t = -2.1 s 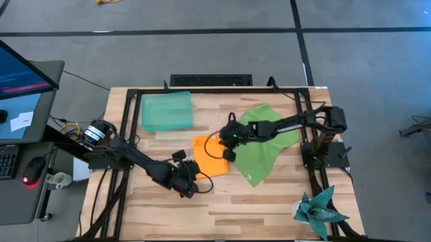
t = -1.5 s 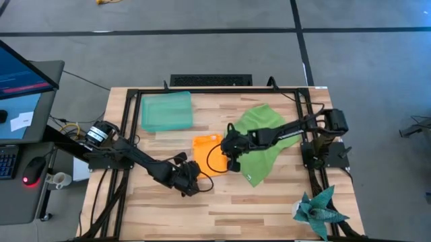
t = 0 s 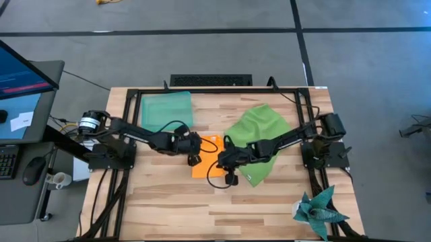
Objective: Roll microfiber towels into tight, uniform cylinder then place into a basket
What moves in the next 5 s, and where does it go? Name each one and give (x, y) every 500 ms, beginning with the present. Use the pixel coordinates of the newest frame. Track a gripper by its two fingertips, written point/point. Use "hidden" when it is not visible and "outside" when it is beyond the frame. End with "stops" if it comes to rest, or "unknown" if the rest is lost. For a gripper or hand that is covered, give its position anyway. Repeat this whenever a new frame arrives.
robot's left gripper: (197, 142)/(198, 146) (191, 142)/(193, 145) (194, 141)/(196, 145) (193, 141)/(195, 145) (192, 138)/(195, 142) (201, 154)/(203, 158) (201, 161)/(203, 165) (200, 161)/(201, 165) (197, 168)/(198, 173) (194, 169)/(195, 174) (192, 170)/(192, 175)
robot's right gripper: (217, 168)/(217, 168) (218, 170)/(218, 170) (216, 173)/(216, 172) (220, 173)/(220, 173) (220, 173)/(220, 172) (218, 169)/(218, 168) (220, 165)/(220, 165) (224, 163)/(224, 163) (239, 161)/(239, 160) (246, 162)/(246, 161) (240, 172)/(240, 171)

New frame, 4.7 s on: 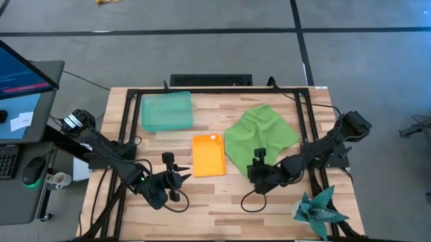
orange microfiber towel: (209, 155) (209, 155) (209, 155) (209, 155) (209, 155) (209, 156) (210, 159) (212, 167) (215, 175) (214, 171) (214, 169)
robot's left gripper: (190, 168)/(191, 173) (193, 169)/(193, 175) (193, 166)/(195, 176) (196, 169)/(197, 179) (200, 172)/(201, 179) (198, 169)/(199, 175) (197, 174)/(197, 176) (200, 190)/(200, 190) (198, 193)/(198, 193) (196, 193)/(197, 194) (204, 195)/(205, 198)
robot's right gripper: (247, 168)/(247, 167) (237, 171)/(237, 170) (234, 172)/(233, 167) (230, 176)/(228, 166) (224, 181)/(222, 172) (223, 176)/(221, 167) (223, 174)/(223, 172) (229, 189)/(229, 188) (229, 186)/(229, 186) (228, 178)/(228, 178) (228, 177)/(228, 177)

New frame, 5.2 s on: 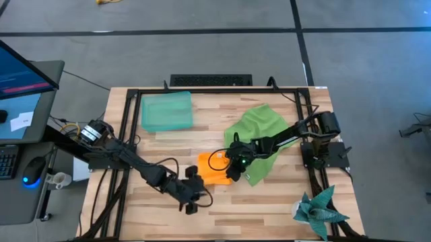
robot's left gripper: (208, 190)/(208, 193) (203, 175)/(203, 178) (202, 175)/(203, 177) (207, 179)/(207, 182) (202, 177)/(203, 179) (201, 178)/(202, 180) (201, 178)/(202, 180) (201, 178)/(202, 180) (202, 177)/(203, 179) (202, 177)/(202, 179) (197, 175)/(198, 178)

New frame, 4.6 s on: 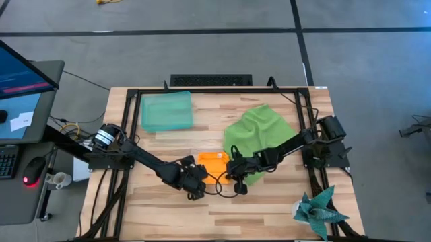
orange microfiber towel: (213, 168) (214, 168) (214, 168) (214, 168) (214, 168) (215, 164) (215, 159) stops
robot's left gripper: (200, 176)/(201, 178) (199, 176)/(199, 178) (212, 178)/(212, 181) (208, 180)/(208, 181) (208, 179)/(209, 181) (209, 177)/(209, 178) (211, 170)/(211, 171) (210, 170)/(211, 171) (210, 170)/(211, 171) (210, 168)/(211, 169) (205, 166)/(206, 168)
robot's right gripper: (228, 178)/(228, 178) (228, 178)/(228, 177) (228, 178)/(228, 177) (228, 177)/(228, 177) (230, 180)/(229, 176) (235, 177)/(234, 172) (234, 179)/(232, 174) (231, 177)/(227, 168) (230, 171)/(227, 162) (229, 170)/(229, 167) (230, 172)/(230, 171)

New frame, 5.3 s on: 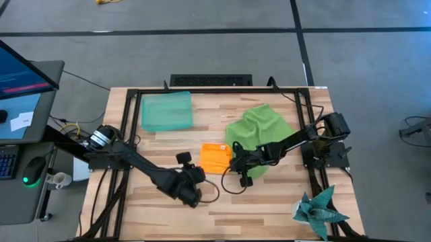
orange microfiber towel: (216, 159) (216, 159) (216, 159) (217, 160) (219, 170) (219, 181) stops
robot's left gripper: (200, 166)/(201, 167) (202, 168)/(203, 174) (205, 165)/(205, 173) (202, 164)/(202, 172) (200, 182)/(200, 183) (202, 194)/(202, 195) (201, 193)/(201, 193) (192, 188)/(194, 193) (204, 191)/(204, 197) (210, 187)/(210, 187) (205, 181)/(205, 181)
robot's right gripper: (230, 172)/(230, 171) (230, 172)/(230, 171) (230, 172)/(230, 171) (231, 173)/(231, 173) (234, 185)/(234, 184) (235, 188)/(235, 187) (233, 184)/(233, 184) stops

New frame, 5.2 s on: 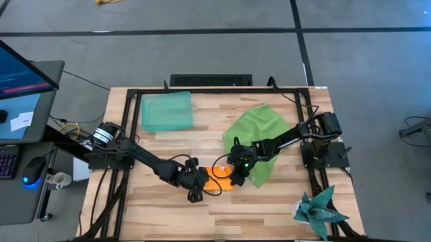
robot's left gripper: (204, 183)/(204, 183) (205, 182)/(205, 182) (204, 181)/(204, 181) (204, 181)/(204, 181) (204, 180)/(204, 180) (204, 180)/(204, 180) (204, 180)/(204, 180) (205, 178)/(205, 178) (205, 176)/(205, 176) (203, 173)/(204, 178) (205, 170)/(205, 176)
robot's right gripper: (232, 185)/(233, 183) (232, 185)/(233, 183) (231, 184)/(233, 182) (230, 186)/(233, 182) (234, 184)/(236, 179) (232, 185)/(231, 178) (225, 178)/(225, 173) (226, 181)/(226, 180) stops

